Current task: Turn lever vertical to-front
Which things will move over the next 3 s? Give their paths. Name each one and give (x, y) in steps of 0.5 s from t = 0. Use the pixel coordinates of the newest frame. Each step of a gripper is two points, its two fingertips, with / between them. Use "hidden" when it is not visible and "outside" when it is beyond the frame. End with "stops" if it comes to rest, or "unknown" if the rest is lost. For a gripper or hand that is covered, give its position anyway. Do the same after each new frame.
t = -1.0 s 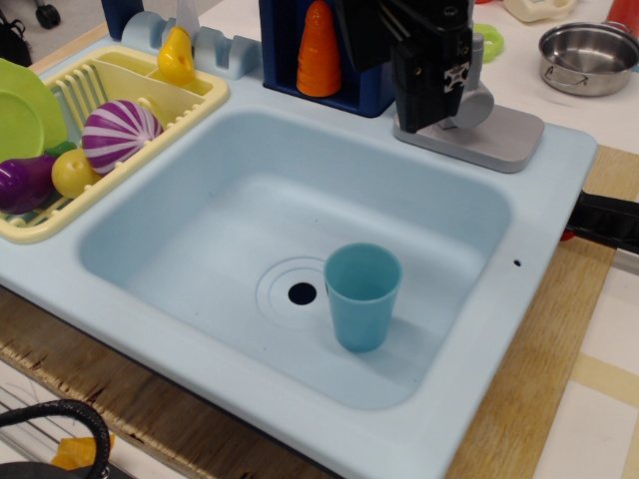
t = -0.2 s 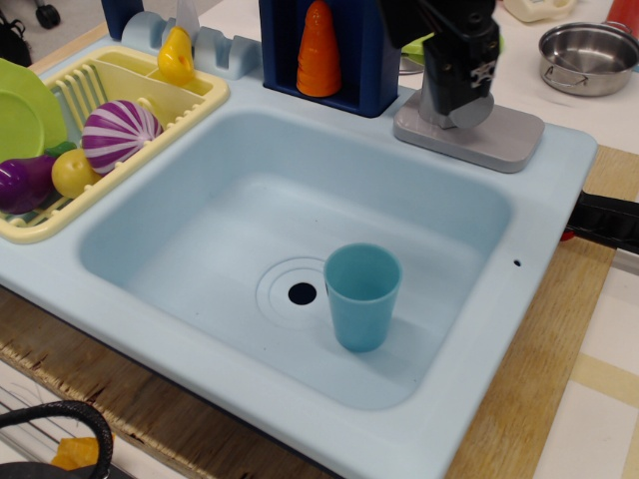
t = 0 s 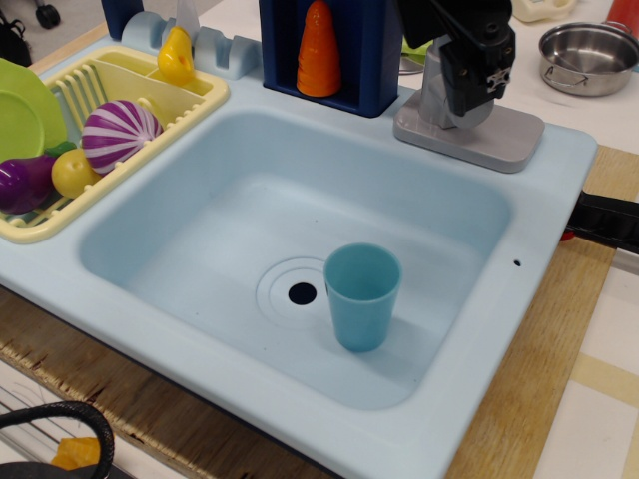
teal plastic cup: (362, 295) (362, 295) (362, 295) (362, 295) (362, 295) (362, 295) (374, 323)
black robot gripper: (451, 110)/(460, 116) (473, 99)/(482, 105) (464, 78)/(473, 83) (446, 93)/(455, 98) (427, 109)/(436, 114) (414, 121)/(423, 126) (372, 187)/(381, 192)

